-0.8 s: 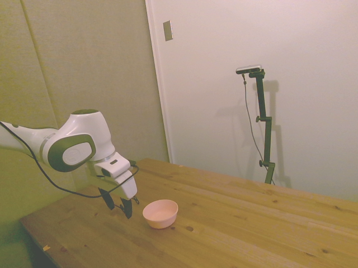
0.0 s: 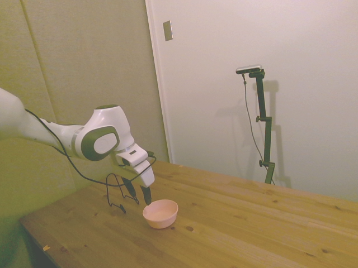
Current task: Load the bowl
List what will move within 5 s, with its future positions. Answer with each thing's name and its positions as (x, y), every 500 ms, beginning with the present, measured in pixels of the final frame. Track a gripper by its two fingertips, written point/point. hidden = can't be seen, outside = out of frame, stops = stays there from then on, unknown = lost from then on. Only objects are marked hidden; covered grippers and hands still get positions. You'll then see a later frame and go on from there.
pink bowl: (161, 214) (161, 214) (161, 214) (161, 214) (161, 213) (154, 205) (141, 197) (128, 189) (120, 185) (120, 189) (120, 192)
gripper: (149, 201)/(135, 194) (157, 208)/(145, 201) (158, 213)/(147, 206) (157, 213)/(150, 209) (155, 210)/(153, 209) (145, 196)/(145, 196) (125, 181)/(125, 181) (115, 175)/(115, 175) (112, 173)/(112, 173) (112, 177)/(112, 177) (113, 180)/(113, 180)

